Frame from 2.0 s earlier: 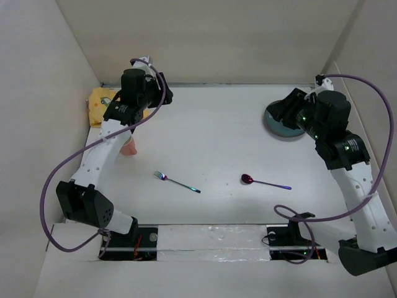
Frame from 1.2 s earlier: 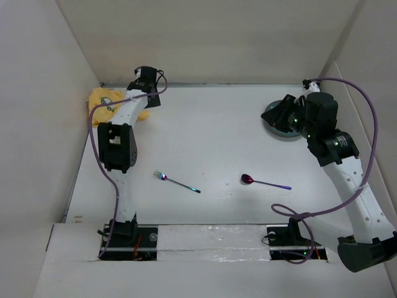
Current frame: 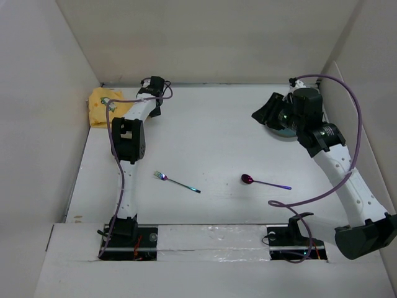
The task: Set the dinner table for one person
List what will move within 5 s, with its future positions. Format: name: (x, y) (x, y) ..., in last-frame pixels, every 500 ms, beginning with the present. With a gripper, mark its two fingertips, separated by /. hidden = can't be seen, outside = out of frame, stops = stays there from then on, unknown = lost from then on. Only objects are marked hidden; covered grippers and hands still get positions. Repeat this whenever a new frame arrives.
yellow car-print placemat: (114, 108) (114, 108) (118, 108) (185, 98) (210, 107) (224, 134) (223, 135) (223, 135) stops
robot's left gripper: (142, 117)/(150, 116) (143, 118)/(145, 118) (155, 108)/(156, 108) (172, 33)/(173, 33) (169, 80)/(170, 80) (173, 92)/(174, 91) (173, 106)/(174, 105) stops
robot's right gripper: (252, 114)/(259, 116) (251, 115)/(257, 117) (250, 116)/(257, 118) (247, 111)/(253, 113) (241, 115)/(257, 123) (255, 137)/(267, 146) (242, 125)/(252, 132) (236, 133)/(244, 138) (237, 127)/(246, 132) (237, 130)/(245, 134) (237, 138)/(237, 138)

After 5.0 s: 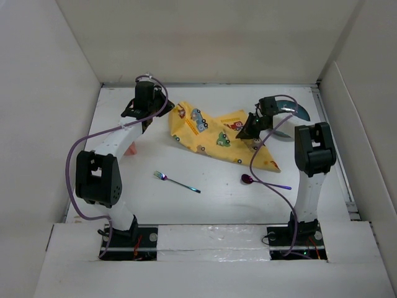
yellow car-print placemat: (220, 137) (224, 111) (220, 99) (226, 128) (218, 134) (216, 132) (207, 126) stops
robot's left gripper: (172, 105)/(173, 104) (158, 80)/(159, 80) (141, 88)/(142, 87) (164, 120)/(165, 119) (162, 123)/(163, 122) (155, 127)/(157, 126) (151, 128)/(162, 124) (152, 144)/(156, 143) (145, 158)/(156, 156) (148, 159)/(158, 157) (153, 157)/(154, 157)
robot's right gripper: (237, 138)/(237, 138) (255, 85)/(255, 85) (254, 42)/(254, 42) (225, 83)/(234, 90) (256, 142)/(260, 145) (262, 156)/(266, 159) (256, 118)/(257, 118) (263, 137)/(263, 137) (267, 141)/(275, 147) (270, 144)/(277, 149) (271, 148)/(271, 148)

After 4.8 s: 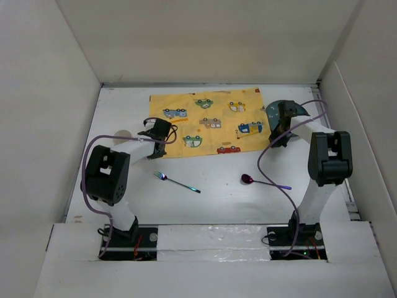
yellow car-print placemat: (208, 124) (208, 126) (211, 131) (212, 132) (212, 132) (208, 134) (204, 138) stops
robot's left gripper: (153, 156)/(154, 156) (149, 160)/(151, 160) (144, 156)/(146, 156) (145, 156)/(161, 152) (154, 154)/(162, 152) (156, 155)/(157, 155) (148, 168)/(155, 166) (151, 156)/(160, 153) (167, 111)/(169, 110) (169, 127)/(176, 127) (169, 128)/(176, 127)
robot's right gripper: (274, 146)/(274, 146) (267, 155)/(267, 155) (271, 163)/(271, 163) (272, 163)/(272, 163) (269, 159)/(269, 159) (270, 157)/(270, 157) (269, 162)/(269, 162) (271, 167)/(271, 167) (280, 143)/(280, 143) (296, 133)/(299, 144) (293, 133)/(294, 140)

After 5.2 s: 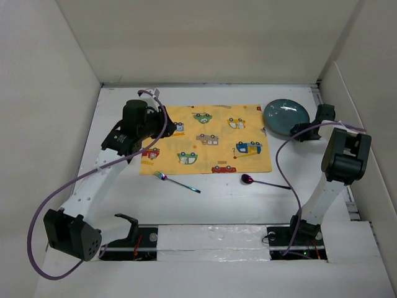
dark teal plate: (287, 117) (294, 114) (247, 101) (205, 132) (205, 133) stops
pink mug: hidden hidden (125, 143) (125, 143) (125, 143) (125, 143) (125, 143) (126, 142) (127, 139) (134, 134) (207, 103)
robot's left gripper: (169, 127)/(175, 126) (166, 124)/(173, 124) (168, 115)/(175, 115) (164, 115)/(171, 114) (162, 117)/(169, 116) (164, 115)/(169, 114) (137, 101)/(145, 99) (119, 117)/(131, 114) (125, 132)/(137, 129) (122, 133)/(135, 130) (129, 132)/(142, 128)
robot's right gripper: (292, 131)/(292, 136) (299, 124)/(299, 125) (268, 111)/(268, 111) (221, 137)/(222, 138) (219, 138)/(221, 140) (227, 131)/(229, 133) (169, 141)/(173, 141) (125, 152)/(138, 148) (125, 151)/(136, 147) (129, 144)/(131, 144) (192, 84)/(194, 84)

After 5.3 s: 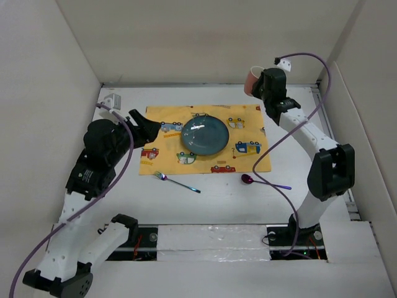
pink mug: (255, 82) (251, 101) (251, 107) (251, 109) hidden (251, 109) stops
iridescent fork: (177, 182) (177, 182) (177, 182) (177, 182) (177, 182) (175, 184) (168, 192) (162, 161) (161, 128) (166, 135) (172, 142)
robot's left gripper: (148, 127)/(160, 123) (157, 124)/(168, 121) (159, 126)/(170, 123) (160, 127)/(171, 125) (162, 122)/(163, 121) (138, 116)/(148, 113) (133, 123)/(143, 120) (133, 123)/(142, 120) (141, 131)/(151, 128) (145, 133)/(154, 131) (146, 134)/(155, 132)
robot's right gripper: (253, 84)/(255, 85) (252, 101)/(254, 101) (250, 106)/(252, 106) (248, 101)/(259, 105) (202, 146)/(204, 146) (180, 185)/(188, 179) (174, 189)/(174, 189) (157, 170)/(157, 170) (164, 136)/(164, 136) (173, 142)/(173, 142) (168, 144)/(175, 145)

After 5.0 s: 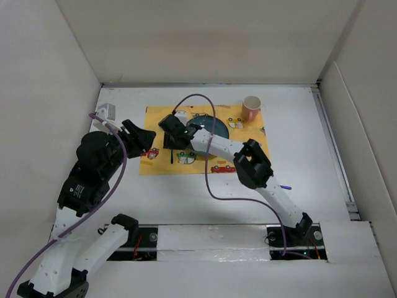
purple spoon: (265, 183) (265, 183) (265, 183) (265, 183) (267, 183) (247, 175) (234, 180) (230, 178) (227, 171) (229, 159) (237, 145)
robot's left gripper: (146, 134)/(155, 132) (168, 137)/(170, 137) (216, 173)/(225, 176) (238, 179)/(247, 182) (245, 177)/(247, 178) (228, 172)/(229, 172) (214, 168)/(215, 169) (211, 165)/(212, 166) (204, 156)/(205, 157) (188, 132)/(198, 135) (185, 129)/(195, 130)
robot's right gripper: (168, 144)/(176, 145) (253, 133)/(253, 133) (283, 125)/(283, 125) (279, 140)/(280, 141) (279, 152)/(280, 152) (257, 159)/(264, 163) (229, 174)/(242, 172) (223, 178)/(233, 174) (220, 178)/(220, 178) (232, 158)/(232, 158) (235, 143)/(235, 143)

